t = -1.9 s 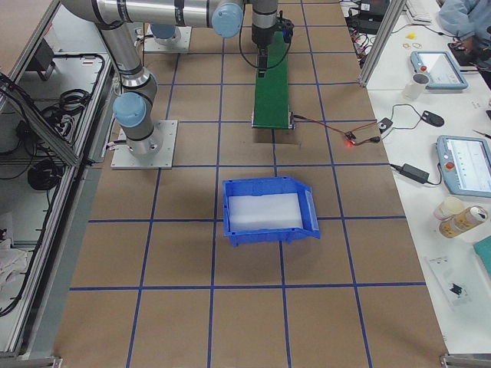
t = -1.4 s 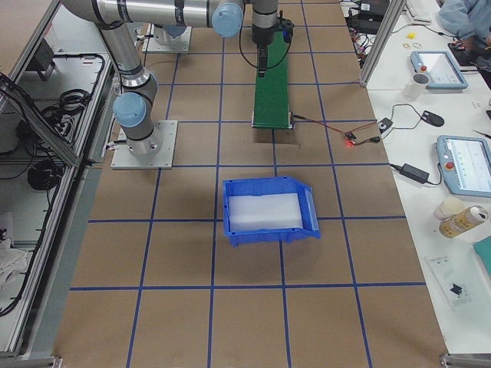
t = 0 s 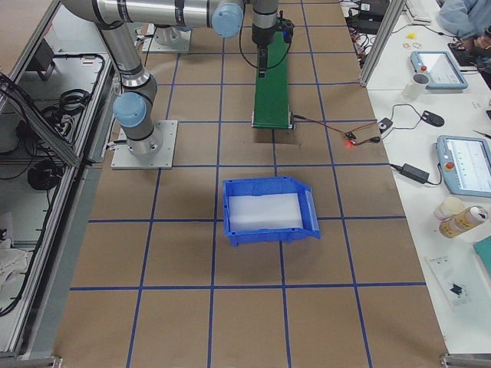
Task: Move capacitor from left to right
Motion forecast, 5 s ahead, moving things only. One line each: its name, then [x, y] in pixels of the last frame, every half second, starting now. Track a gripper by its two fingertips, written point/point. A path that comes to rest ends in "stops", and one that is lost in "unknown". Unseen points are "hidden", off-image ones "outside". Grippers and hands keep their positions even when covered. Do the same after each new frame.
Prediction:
robot's left gripper: outside outside/[240, 1] outside/[240, 2] outside/[241, 3] outside/[242, 0] outside [267, 1]/[266, 4] [272, 12]/[272, 15] [273, 17]/[273, 20] [272, 16]/[272, 21] [265, 3]/[267, 10]

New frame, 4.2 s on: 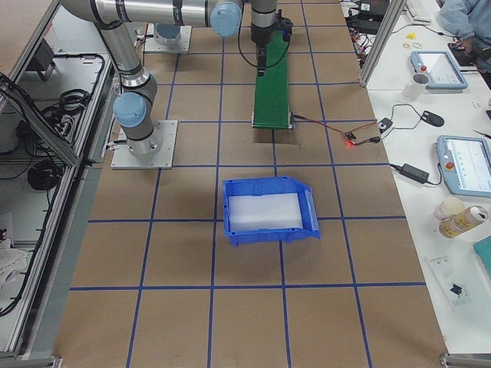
robot's left gripper: [273, 18]/[273, 20] [271, 13]/[272, 19] outside/[262, 4] outside outside outside stops
robot's right gripper: [260, 61]/[261, 76] [260, 60]/[261, 76] [260, 61]/[261, 76] [267, 68]/[268, 83] [278, 86]/[279, 101] [279, 89]/[279, 105] [279, 88]/[279, 105] [278, 86]/[278, 102] [277, 83]/[277, 99] stops

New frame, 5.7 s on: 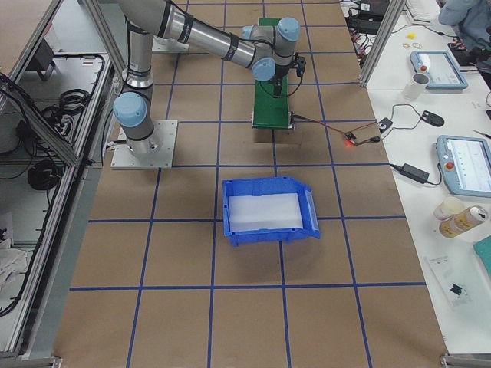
small dark cylindrical capacitor: hidden hidden [272, 92] [272, 97] [272, 103] [286, 122] [291, 162] [289, 196] [285, 213] stops
robot's right gripper: [275, 82]/[275, 97] [275, 82]/[274, 98] [274, 86]/[274, 101] [274, 91]/[274, 104] [272, 98]/[272, 104] [285, 115]/[286, 120] [291, 158]/[295, 164] [284, 203]/[288, 210] [281, 202]/[289, 216] [281, 147]/[294, 165] [272, 87]/[282, 102]

